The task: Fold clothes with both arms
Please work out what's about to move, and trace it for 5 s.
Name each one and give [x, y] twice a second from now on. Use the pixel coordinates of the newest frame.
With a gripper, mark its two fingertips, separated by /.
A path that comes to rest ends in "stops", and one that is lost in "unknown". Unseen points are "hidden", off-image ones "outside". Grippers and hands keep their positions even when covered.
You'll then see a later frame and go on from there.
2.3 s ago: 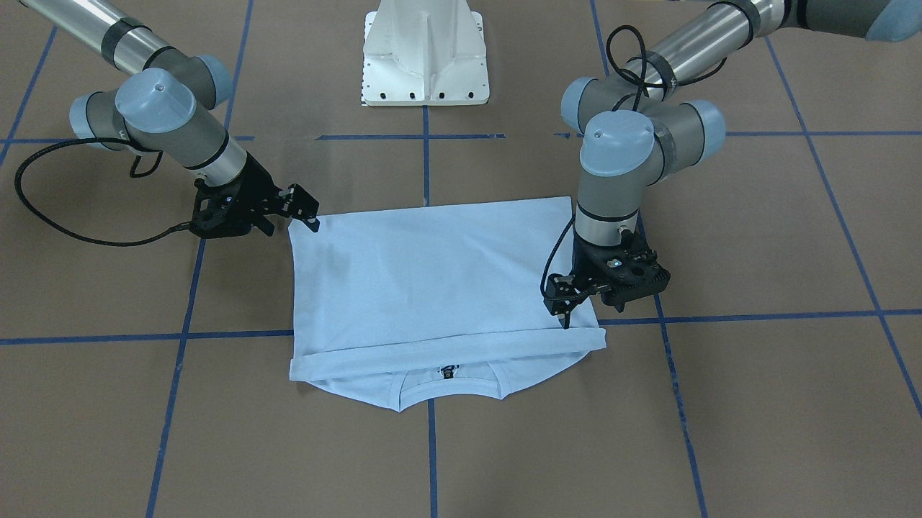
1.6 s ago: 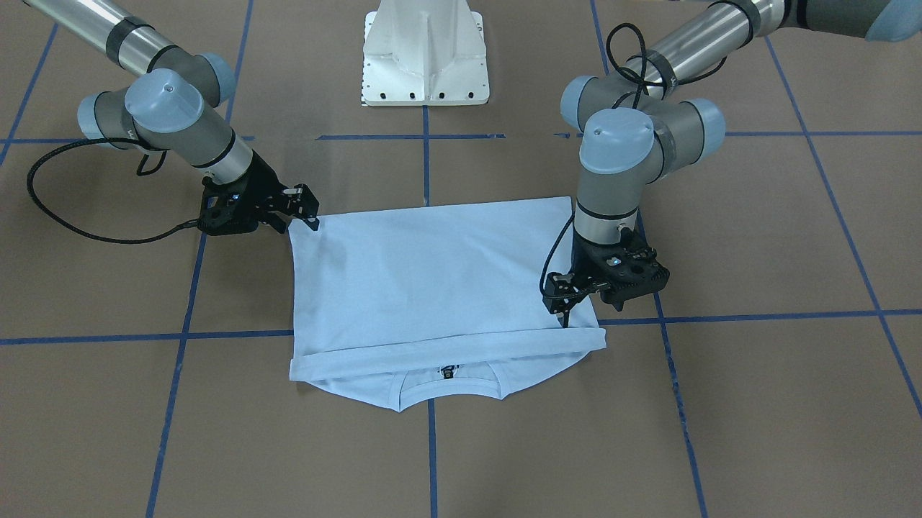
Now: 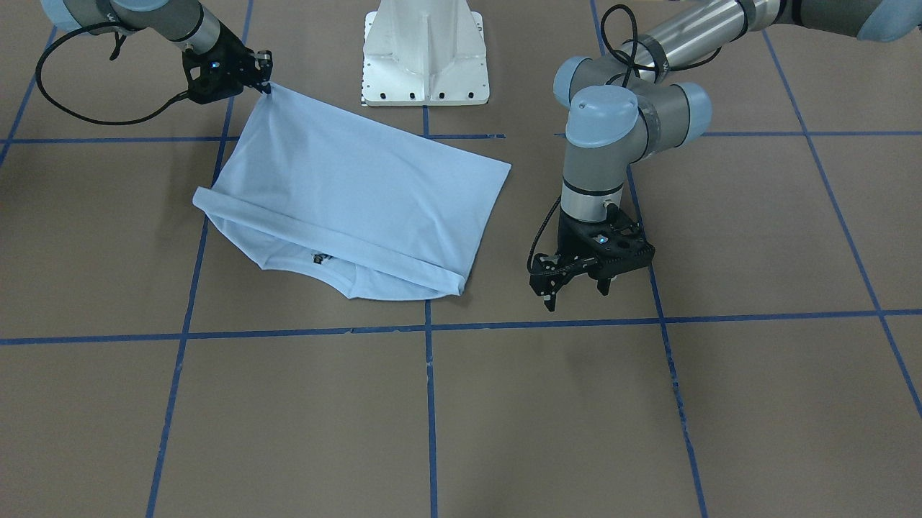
light blue T-shirt: [356, 200] [348, 191] [340, 181] [340, 180] [340, 179] [340, 178] [340, 178] [339, 180] [347, 191] [369, 219] [394, 252]
robot's left gripper: [601, 296]/[551, 310] [577, 273]/[528, 284] [547, 213]/[503, 222] [502, 155]/[469, 173] [494, 145]/[467, 164] [494, 152]/[474, 167] [488, 157]/[482, 161] [486, 155]/[485, 155] [488, 192]/[487, 192] [513, 271]/[513, 272] [559, 362]/[558, 363]
robot's right gripper: [269, 93]/[268, 93] [272, 57]/[252, 63] [289, 90]/[250, 103] [281, 120]/[239, 134] [283, 126]/[242, 141] [284, 127]/[242, 142] [284, 129]/[242, 143] [284, 129]/[242, 143] stops

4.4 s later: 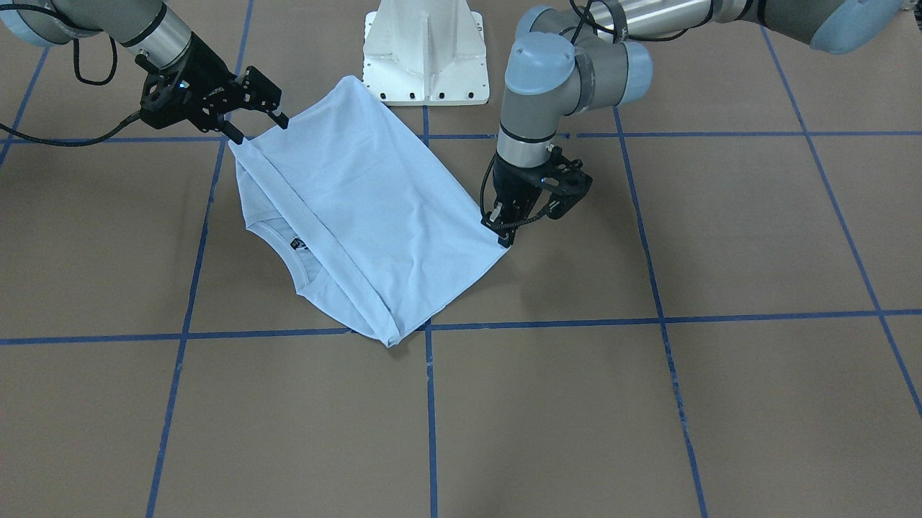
light blue T-shirt: [363, 211] [388, 244] [412, 276] [437, 309] stops
robot's left gripper: [506, 248]/[505, 249] [554, 341]/[554, 341] [539, 422]/[538, 423] [558, 439]/[541, 447] [579, 396]/[530, 409] [603, 328]/[551, 337] [615, 290]/[564, 298] [618, 285]/[569, 293] [612, 281]/[564, 290] stops
robot's right gripper: [286, 127]/[245, 142] [291, 129]/[249, 144] [288, 136]/[246, 150] [289, 142]/[246, 155] [306, 165]/[261, 176] [357, 184]/[308, 195] [396, 169]/[350, 183] [405, 168]/[367, 183] [392, 180]/[370, 190] [385, 185]/[375, 190] [386, 185]/[376, 189]

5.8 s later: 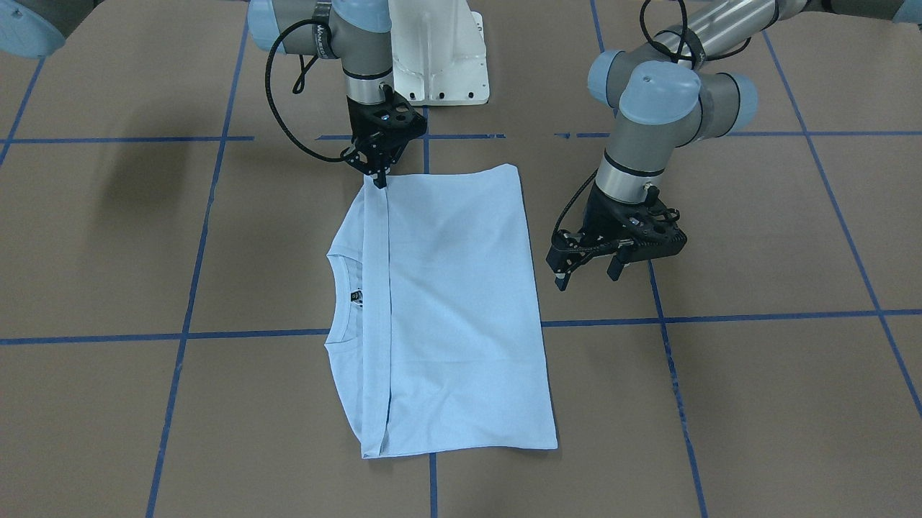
robot's left gripper: [610, 280]/[561, 289] [608, 280]/[559, 288] [606, 280]/[557, 288] [604, 280]/[556, 288] [590, 266]/[542, 272] [519, 193]/[481, 204] [510, 166]/[477, 186] [506, 157]/[474, 176] [505, 157]/[476, 174] [498, 161]/[479, 172] [495, 159]/[477, 170]
robot's right gripper: [383, 186]/[377, 189] [367, 196]/[367, 197] [336, 186]/[335, 186] [324, 188]/[314, 189] [347, 191]/[299, 196] [357, 189]/[306, 196] stops

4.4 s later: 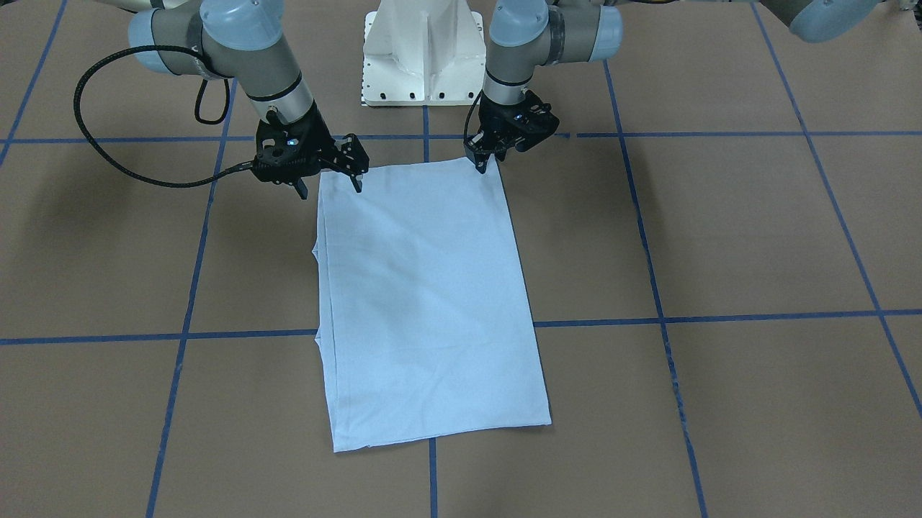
robot's left gripper: [500, 160]/[479, 173] [496, 159]/[477, 170] [494, 160]/[478, 169] [485, 164]/[484, 164] [480, 156]/[479, 156] stops
robot's right gripper: [358, 190]/[308, 197] [355, 191]/[306, 198] [355, 191]/[306, 197] [357, 190]/[307, 196] [370, 177]/[322, 180] [378, 170]/[335, 163] [365, 178]/[324, 166] [363, 182]/[322, 169] [362, 184]/[322, 171] [359, 184]/[330, 175] [350, 181]/[348, 180]

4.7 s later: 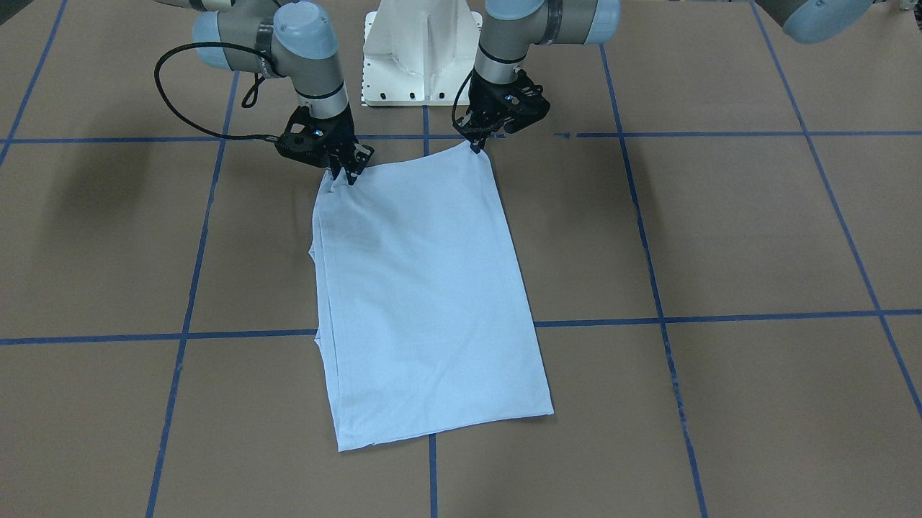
light blue T-shirt: [426, 298] [430, 277] [433, 257] [436, 244] [438, 239] [440, 237] [442, 251] [445, 264] stops
robot's left gripper: [476, 152]/[475, 153] [476, 152]/[475, 152] [476, 131]/[476, 131] [475, 76]/[475, 77] [483, 87]/[483, 87] [503, 128]/[502, 128] [512, 171]/[511, 171] [527, 243]/[526, 244] [576, 291]/[544, 305] [604, 298]/[556, 313] [607, 297]/[557, 311]
robot's right gripper: [355, 183]/[336, 178] [353, 180]/[351, 180] [357, 165]/[355, 165] [358, 102]/[355, 102] [362, 115]/[360, 114] [375, 176]/[373, 176] [388, 217]/[386, 216] [399, 272]/[395, 271] [398, 334]/[361, 320] [400, 330]/[348, 317] [407, 286]/[354, 280]

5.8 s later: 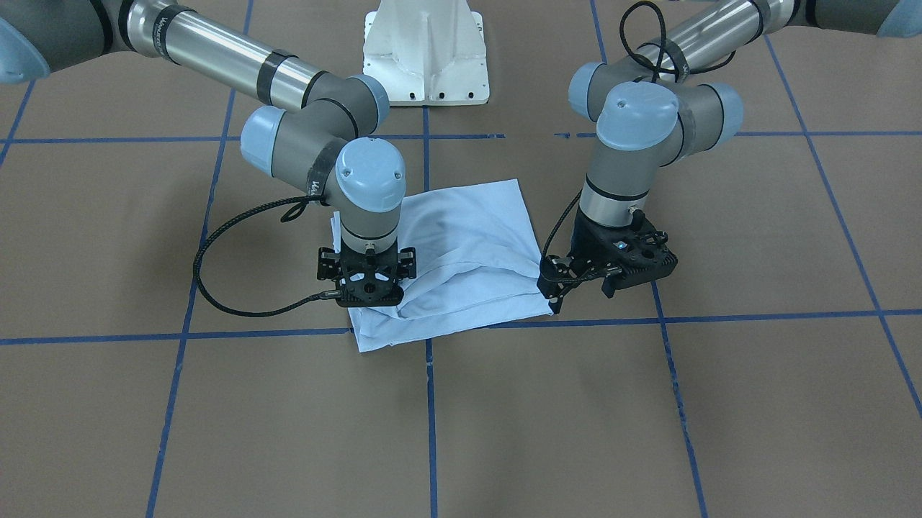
robot's left gripper: [605, 297]/[555, 311] [602, 297]/[552, 310] [623, 302]/[570, 313] [806, 322]/[741, 324] outside outside outside outside outside stops
robot's right gripper: [392, 285]/[340, 286] [356, 319]/[301, 321] [316, 354]/[254, 357] [175, 368]/[101, 380] outside outside outside outside outside outside outside

